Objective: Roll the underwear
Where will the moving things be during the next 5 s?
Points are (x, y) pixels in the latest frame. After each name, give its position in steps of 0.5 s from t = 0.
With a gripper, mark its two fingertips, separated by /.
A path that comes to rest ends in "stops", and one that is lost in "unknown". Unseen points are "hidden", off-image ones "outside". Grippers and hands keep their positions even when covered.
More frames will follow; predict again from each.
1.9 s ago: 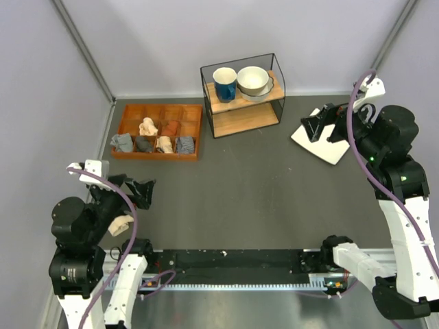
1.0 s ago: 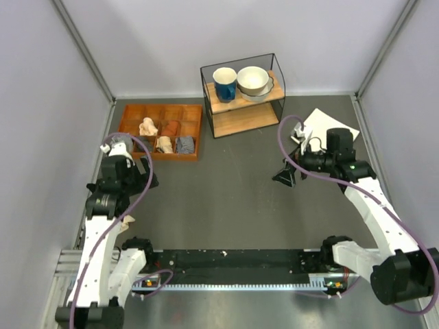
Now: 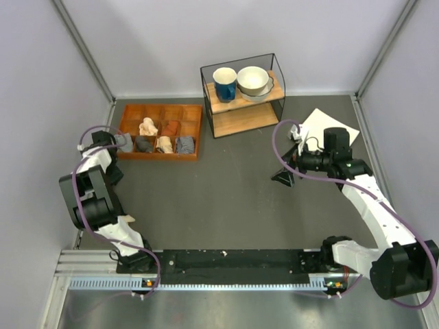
black underwear with cream waistband: (115, 200) (122, 196) (156, 193) (244, 191) (228, 188) (221, 187) (221, 186) (221, 186) (223, 184) (234, 170) (248, 202)
robot's left gripper: (105, 191)/(113, 185) (107, 187)/(107, 187) (153, 164)/(153, 164) (233, 168)/(233, 168) (199, 178)/(199, 178) (175, 173)/(188, 171) (198, 212)/(210, 208) (208, 209)/(215, 207) (211, 200)/(212, 199) (229, 154)/(230, 154) (217, 246)/(225, 244)
robot's right gripper: (271, 176)/(281, 159) (271, 177)/(281, 159) (271, 179)/(279, 161) (270, 185)/(276, 164) (269, 187)/(275, 168) (254, 215)/(252, 194) (250, 211)/(247, 196) (249, 207)/(248, 201) (254, 193)/(254, 192) (263, 142)/(263, 141) (291, 223)/(290, 214)

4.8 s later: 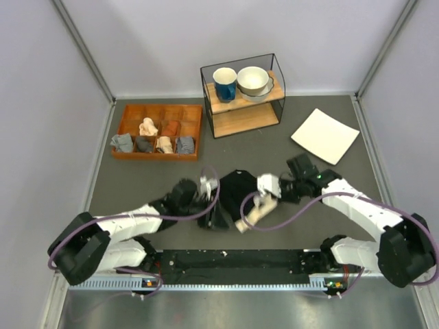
black underwear with cream waistband: (242, 199) (258, 208) (259, 208) (259, 208) (250, 198) (247, 193) (247, 193) (247, 196) (246, 201) stops
robot's left gripper: (228, 228)/(232, 228) (223, 200)/(234, 204) (230, 220)/(242, 224) (230, 224)/(236, 226) (219, 222)/(219, 222) (205, 207)/(219, 210) (236, 211)/(245, 218) (239, 219)/(247, 226) (236, 230)/(236, 230) (225, 189)/(238, 195) (228, 174)/(238, 178)
robot's right gripper: (279, 198)/(279, 196) (286, 205)/(288, 192) (284, 204)/(289, 196) (285, 199)/(286, 197) (279, 178)/(279, 178) (275, 174)/(280, 167) (274, 185)/(280, 179) (276, 186)/(282, 180) (276, 186)/(282, 181) (278, 190)/(283, 186) (285, 192)/(286, 191)

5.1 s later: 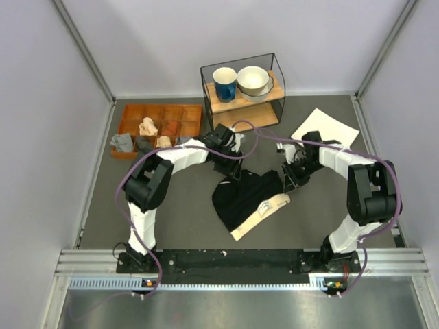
black underwear with cream waistband: (248, 201) (248, 201) (243, 198) (240, 197) (240, 197) (243, 196) (252, 189) (253, 186) (253, 187) (252, 191) (252, 195)
robot's left gripper: (230, 175)/(239, 179) (234, 176)/(235, 176) (222, 174)/(222, 174) (214, 167)/(226, 166) (221, 199)/(231, 203) (234, 227)/(239, 230) (226, 193)/(241, 205) (202, 195)/(218, 198) (200, 195)/(216, 198) (199, 194)/(215, 197) (218, 172)/(233, 178)
robot's right gripper: (285, 192)/(287, 191) (284, 194)/(285, 193) (285, 178)/(285, 178) (278, 183)/(282, 181) (277, 198)/(279, 197) (284, 191)/(284, 191) (291, 168)/(296, 162) (271, 208)/(271, 196) (260, 219)/(260, 216) (259, 240)/(256, 233) (275, 188)/(278, 179)

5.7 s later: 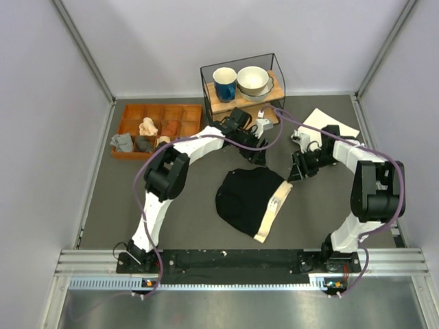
black underwear with cream waistband: (252, 202) (252, 202) (255, 197) (258, 190) (260, 181) stops
robot's left gripper: (258, 159)/(265, 165) (260, 166)/(266, 171) (264, 169)/(266, 171) (264, 163)/(264, 163) (264, 146)/(264, 146) (261, 147)/(261, 147) (262, 147)/(262, 147) (261, 148)/(261, 148) (256, 153)/(256, 153) (251, 155)/(251, 155) (258, 148)/(258, 148)
robot's right gripper: (288, 181)/(294, 178) (287, 183)/(292, 182) (289, 185)/(289, 185) (291, 175)/(291, 175) (293, 156)/(293, 156) (292, 153)/(292, 153) (291, 159)/(291, 159) (290, 161)/(290, 161) (286, 167)/(286, 167) (284, 168)/(284, 168) (290, 156)/(290, 156)

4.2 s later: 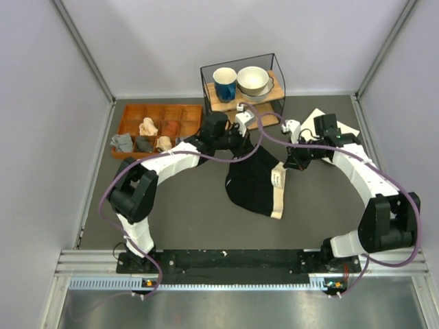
black underwear with cream waistband: (256, 182) (258, 182) (259, 181) (257, 184) (256, 186) (255, 191) (255, 194) (255, 195) stops
robot's left gripper: (255, 149)/(255, 149) (255, 151)/(255, 151) (258, 147)/(258, 147) (254, 157)/(254, 158) (250, 158)/(251, 159) (244, 175)/(244, 175) (238, 190)/(238, 191) (235, 195)/(236, 197) (225, 176)/(230, 179) (236, 176)/(240, 177) (231, 186)/(235, 187)
robot's right gripper: (283, 166)/(283, 166) (289, 162)/(289, 162) (287, 157)/(287, 157) (283, 167)/(283, 167) (281, 175)/(281, 175) (280, 186)/(280, 186) (277, 197)/(277, 197) (279, 207)/(279, 207) (279, 206)/(279, 206) (284, 217)/(284, 213) (273, 198)/(273, 196)

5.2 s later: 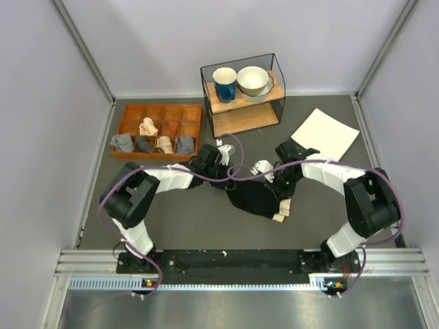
black underwear with cream waistband: (257, 198) (257, 198) (256, 197) (255, 197) (248, 195) (239, 194) (236, 194) (235, 194) (232, 200) stops
robot's left gripper: (231, 186)/(234, 187) (222, 169)/(231, 172) (212, 178)/(226, 180) (219, 188)/(230, 186) (222, 187)/(222, 187) (205, 184)/(205, 184) (196, 179)/(203, 179) (183, 174)/(194, 175) (182, 185)/(193, 187) (197, 194)/(206, 199) (234, 228)/(239, 243)
robot's right gripper: (279, 199)/(279, 198) (271, 196)/(272, 188) (276, 213)/(270, 190) (272, 215)/(267, 193) (271, 213)/(266, 191) (276, 220)/(266, 200) (267, 218)/(257, 203) (258, 213)/(257, 209) (240, 230)/(238, 224) (245, 220)/(240, 206) (266, 207)/(261, 190)

